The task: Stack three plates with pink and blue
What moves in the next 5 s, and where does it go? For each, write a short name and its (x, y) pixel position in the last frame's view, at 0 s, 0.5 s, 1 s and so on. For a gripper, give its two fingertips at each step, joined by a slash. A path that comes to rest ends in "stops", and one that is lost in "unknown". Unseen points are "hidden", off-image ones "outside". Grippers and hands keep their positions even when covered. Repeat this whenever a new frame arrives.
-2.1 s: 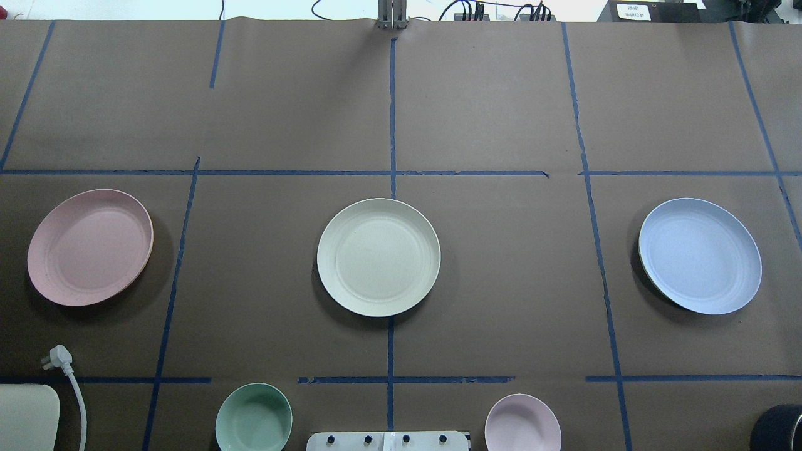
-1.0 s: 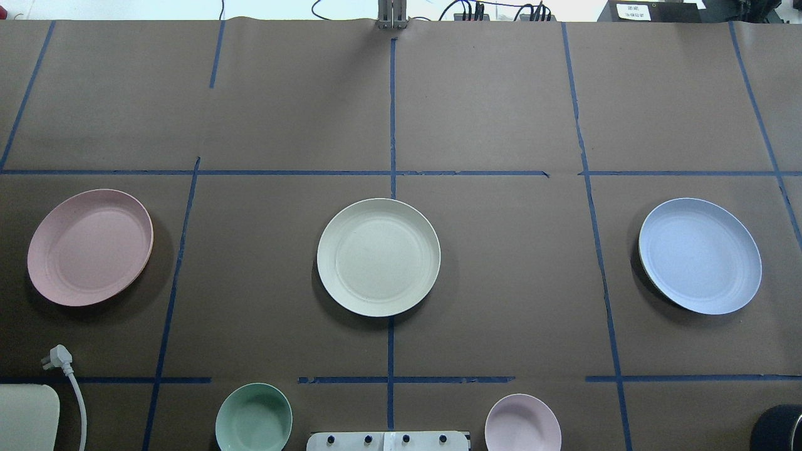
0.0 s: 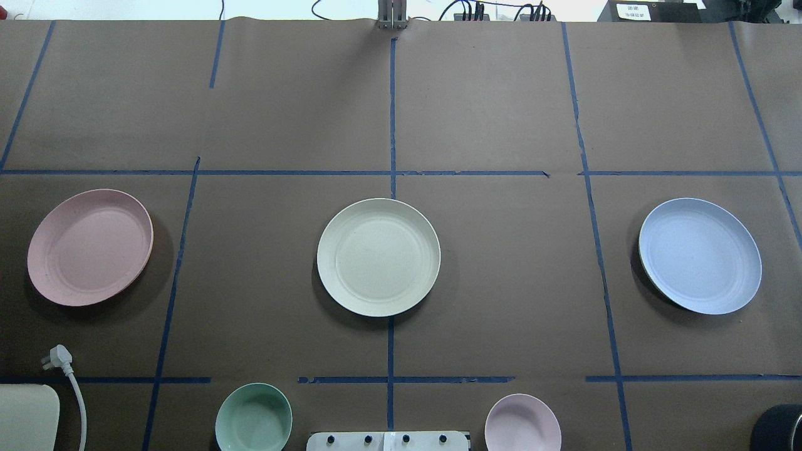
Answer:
pink plate: (90, 247) (90, 247) (90, 247) (90, 247) (90, 246) (84, 236) (78, 226) (93, 214) (199, 193) (304, 213) (364, 249)
robot's left gripper: outside outside outside/(38, 243) (8, 256)/(49, 248) (18, 257)/(46, 251) (35, 256)/(38, 255) (23, 255)/(25, 255) (18, 224)/(20, 223) (130, 204)/(132, 203) (246, 235)/(248, 233) (313, 289)/(315, 288)
robot's right gripper: outside outside outside outside outside outside outside outside outside (801, 152)/outside (786, 159)/outside

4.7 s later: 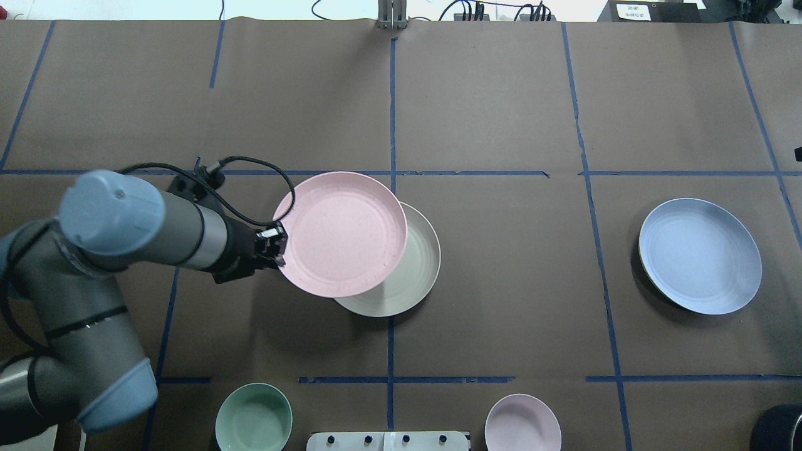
pink plate: (341, 234) (376, 257) (378, 249) (377, 255) stops
blue plate: (700, 256) (700, 256) (700, 256) (700, 256) (700, 256) (700, 256) (700, 256) (700, 256) (700, 262) (679, 232) (640, 165)
robot's left gripper: (277, 261)/(279, 260) (321, 289)/(323, 288) (318, 273)/(320, 271) (309, 277)/(327, 267) (277, 263)/(320, 235) (253, 250)/(299, 221) (245, 249)/(292, 220) (229, 254)/(276, 224) (222, 253)/(269, 224) (189, 247)/(239, 221) (110, 223)/(167, 212)
robot's right gripper: (793, 155)/outside (786, 162)/outside (786, 164)/outside (782, 175)/outside (766, 210)/outside (743, 250)/(784, 254) (741, 265)/(782, 268) (741, 266)/(768, 268) (746, 263)/(751, 263) (736, 238)/(739, 238) (697, 170)/(699, 170)

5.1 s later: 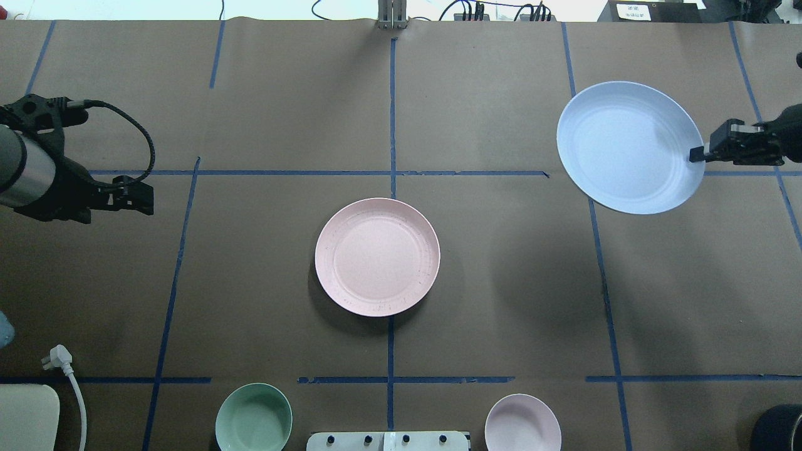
blue plate: (630, 148) (510, 132) (412, 194) (380, 239) (379, 251) stops
robot's left gripper: (90, 216)/(148, 208) (16, 193)/(77, 194) outside/(37, 183) outside/(22, 179) outside/(22, 179) outside/(21, 178) outside outside outside stops
robot's right gripper: (685, 156)/(687, 156) (574, 136)/(576, 137) (462, 203)/(464, 204) (439, 244)/(442, 244) (436, 247)/(439, 248) (424, 243)/(453, 249) (464, 211)/(513, 214) (575, 156)/(623, 148) (688, 141)/(734, 130) outside outside

